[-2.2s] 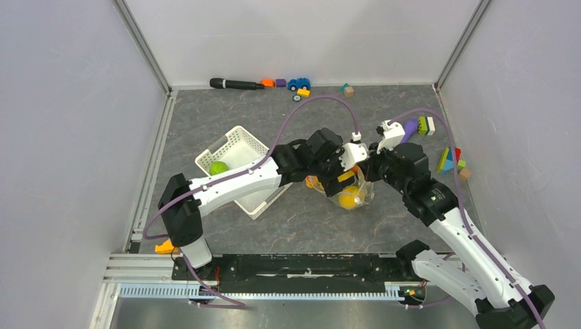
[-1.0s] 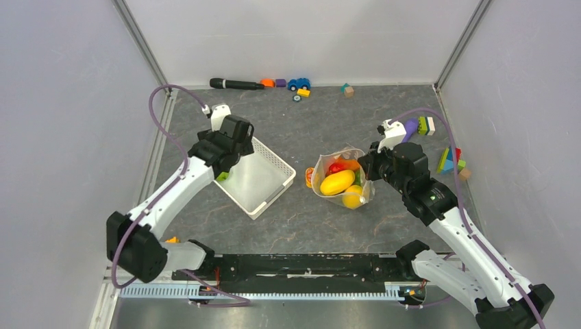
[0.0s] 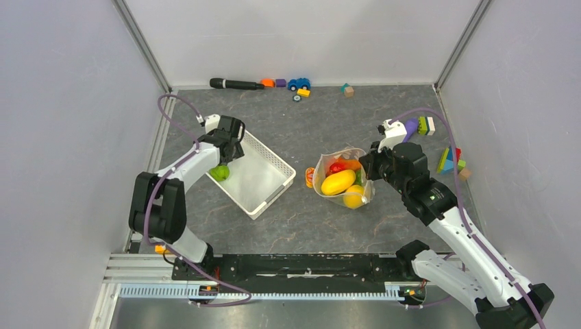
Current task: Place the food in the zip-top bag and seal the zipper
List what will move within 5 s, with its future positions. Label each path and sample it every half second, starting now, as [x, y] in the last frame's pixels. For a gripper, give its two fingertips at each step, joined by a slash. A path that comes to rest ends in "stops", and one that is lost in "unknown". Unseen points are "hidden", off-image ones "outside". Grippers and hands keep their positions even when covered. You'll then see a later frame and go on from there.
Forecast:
round green fruit: [219, 172] [222, 175] [228, 178] [233, 180] [237, 181] [239, 174] [251, 165] [277, 165] [300, 170] hidden hidden
robot's left gripper: [209, 164]/[231, 155] [211, 170]/[233, 160] [218, 174]/[236, 166] [223, 175]/[240, 168] [230, 180]/[245, 174] [232, 170]/[247, 164] [235, 156]/[251, 149] [282, 148]/[296, 151] [323, 162]/[333, 175] [347, 170]/[356, 185] [349, 162]/[361, 176]

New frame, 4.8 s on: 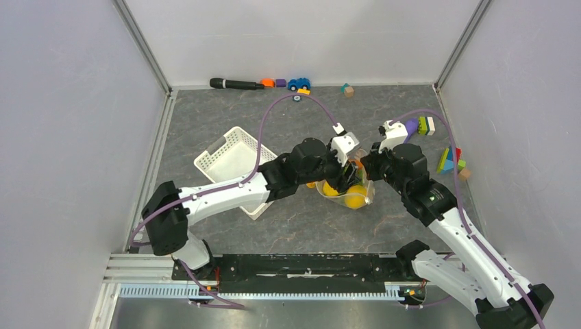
clear polka-dot zip-top bag: [346, 178] [346, 178] [347, 179] [346, 178] [347, 177] [346, 176] [342, 173] [342, 181] [343, 185] [342, 190] [341, 192]
round green fruit: hidden hidden hidden [351, 162] [351, 160] [351, 160] [349, 158] hidden [359, 172] [356, 178] [354, 188]
oblong yellow mango: [339, 185] [339, 185] [338, 183] [337, 182] [339, 181] [338, 180] [339, 175] [338, 183] [343, 190] [342, 195] [340, 198]
round yellow lemon: [355, 197] [354, 197] [352, 197] [353, 196] [352, 196] [351, 196] [336, 195] [324, 186] [325, 195] [324, 199] [321, 198]
red fruit: hidden hidden hidden hidden [338, 166] [338, 165] [337, 159] hidden [346, 177] [344, 182] [344, 185]
orange vegetable: [354, 164] [354, 164] [354, 164] hidden hidden hidden hidden [362, 196] [365, 195] [364, 198] [363, 202]
robot's left gripper: [350, 164]/[361, 179] [349, 158]/[362, 172] [347, 155]/[366, 175] [343, 149]/[362, 171] [305, 163]/[330, 173] [323, 169]/[323, 169] [339, 148]/[339, 148] [356, 159]/[356, 159] [354, 166]/[354, 166] [349, 174]/[349, 174] [348, 171]/[347, 175]
robot's right gripper: [362, 158]/[362, 158] [362, 158]/[362, 158] [362, 158]/[362, 158] [363, 158]/[363, 158] [362, 158]/[362, 158] [363, 159]/[363, 159] [345, 171]/[346, 170] [338, 174]/[351, 163] [348, 173]/[371, 155] [344, 180]/[363, 160] [344, 175]/[347, 171]

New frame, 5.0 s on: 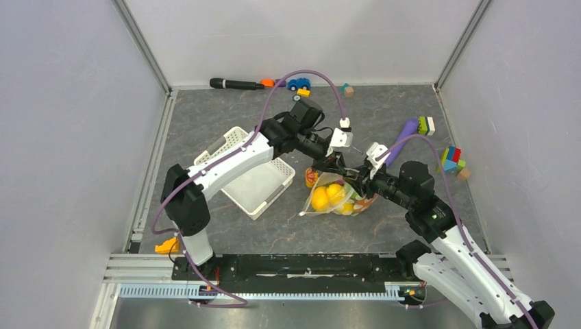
clear polka-dot zip-top bag: [340, 193] [343, 189] [352, 186] [359, 185] [367, 185] [368, 185] [366, 185] [356, 183] [348, 184] [345, 186] [342, 189]
round green fruit: [354, 188] [358, 190] [366, 189] [370, 191] [379, 192] [379, 192] [379, 192] [373, 190] [366, 188] [363, 186] [361, 187]
oblong yellow mango: [340, 198] [340, 195] [344, 192] [351, 187] [360, 189] [360, 188] [358, 190] [349, 192] [342, 194] [338, 193] [337, 192]
round yellow lemon: [320, 198] [321, 193] [328, 185] [336, 179] [345, 181] [346, 181] [342, 182] [331, 182] [323, 183] [318, 183] [317, 182]
red fruit: [343, 185] [348, 185] [374, 201] [379, 205] [390, 206] [390, 206] [388, 206] [372, 205] [363, 204] [360, 203] [357, 203]
orange vegetable: [363, 202] [366, 203] [366, 207] [366, 209] [376, 210] [377, 210] [373, 210] [360, 209] [351, 208] [347, 208] [345, 207]
robot's left gripper: [347, 173]/[347, 175] [331, 146]/[333, 173] [288, 163]/[302, 186] [301, 172]/[313, 189] [321, 164]/[331, 180] [328, 169]/[335, 183] [333, 176]/[333, 176] [330, 165]/[330, 165] [317, 170]/[317, 171] stops
robot's right gripper: [344, 176]/[348, 170] [352, 170]/[352, 170] [362, 165]/[362, 165] [376, 164]/[376, 164] [383, 165]/[383, 165] [381, 165]/[381, 165] [381, 165]/[381, 165] [370, 153]/[400, 145] [327, 177]/[336, 147] [320, 183]/[319, 152] [316, 177]/[314, 160]

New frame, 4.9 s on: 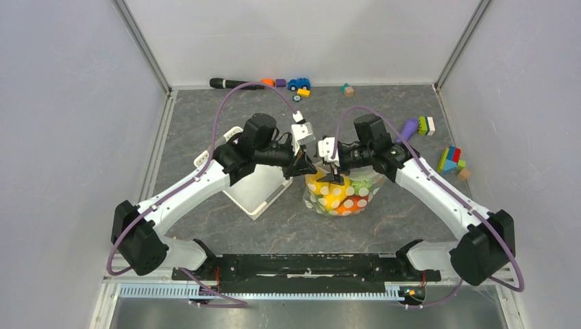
red fruit: [358, 203] [353, 203] [354, 205] [353, 206] [352, 208] [350, 210] [349, 210] [351, 204] stops
robot's left gripper: [317, 171]/[317, 171] [314, 163]/[317, 179] [298, 165]/[309, 188] [304, 157]/[314, 179] [322, 167]/[322, 170] [326, 167]/[326, 167] [326, 168]/[326, 168] [321, 167]/[321, 167] stops
robot's right gripper: [317, 180]/[314, 157] [317, 172]/[317, 172] [320, 175]/[320, 175] [321, 175]/[321, 175] [321, 174]/[321, 174] [324, 180]/[325, 164] [323, 179]/[326, 151] [317, 181]/[319, 152] [313, 171]/[314, 154] [310, 169]/[311, 160] [311, 166]/[312, 163]

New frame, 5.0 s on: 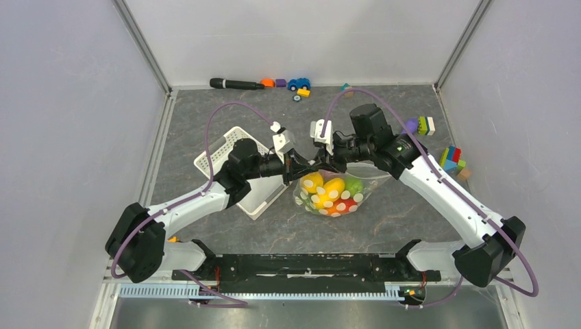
robot's left gripper: [319, 168]/[319, 168] [317, 169]/[317, 169] [315, 172]/[315, 172] [311, 173]/[311, 173] [308, 173]/[308, 173] [305, 172]/[305, 172] [303, 169]/[303, 169] stops
robot's right gripper: [311, 166]/[312, 163] [312, 164]/[312, 164] [315, 166]/[315, 166] [317, 167]/[317, 167] [321, 168]/[321, 168] [329, 167]/[329, 167] [336, 165]/[336, 165] [347, 164]/[347, 164] [354, 165]/[354, 165] [361, 163]/[361, 163] [366, 164]/[366, 164]

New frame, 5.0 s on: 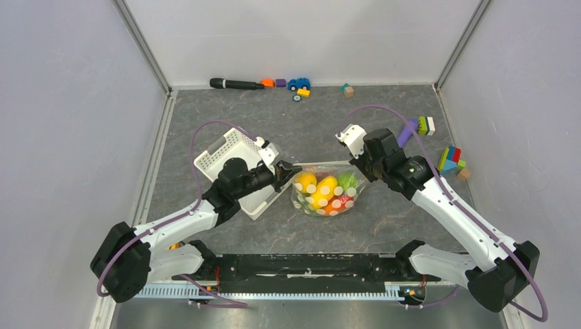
clear polka-dot zip-top bag: [329, 187] [329, 187] [329, 187] [328, 186] [329, 187] [331, 182] [382, 135] [367, 143] [353, 165] [350, 173] [350, 174]
round green fruit: [348, 182] [348, 182] [348, 182] [347, 181] [346, 183] [349, 176] [395, 130] [382, 144] hidden hidden [363, 185]
oblong yellow mango: [324, 191] [324, 191] [324, 191] [323, 190] [323, 191] [326, 186] hidden hidden hidden [345, 176] [346, 176]
round yellow lemon: [306, 182] [306, 182] [306, 181] [305, 180] [306, 181] [309, 176] hidden [340, 144] [334, 156] [330, 162] [330, 162]
red fruit: [343, 201] [343, 201] [343, 201] [343, 200] [342, 201] [345, 196] hidden hidden [367, 171] hidden [366, 171]
orange vegetable: [331, 207] [331, 207] [331, 207] [330, 207] [330, 208] [334, 201] hidden [383, 145] [378, 157] stops
pink onion: [326, 177] [326, 177] [326, 177] [325, 176] [326, 177] hidden [395, 105] [366, 133] [354, 154] [352, 160] [352, 160]
robot's left gripper: [301, 166]/[301, 166] [300, 165]/[300, 165] [300, 165]/[300, 165] [299, 164]/[299, 164] [300, 167]/[300, 167] [298, 163]/[304, 172] [284, 148]/[301, 169] [276, 148]/[296, 165] [274, 150]/[294, 166] [261, 149]/[284, 157] [224, 150]/[248, 141]
robot's right gripper: [366, 165]/[366, 165] [370, 164]/[370, 164] [376, 164]/[376, 164] [373, 171]/[383, 161] [346, 171]/[357, 148] [342, 164]/[342, 164] [387, 122]/[387, 122] [366, 152]/[366, 152] [334, 201]/[340, 194] [322, 184]/[341, 165] [387, 151]/[416, 155]

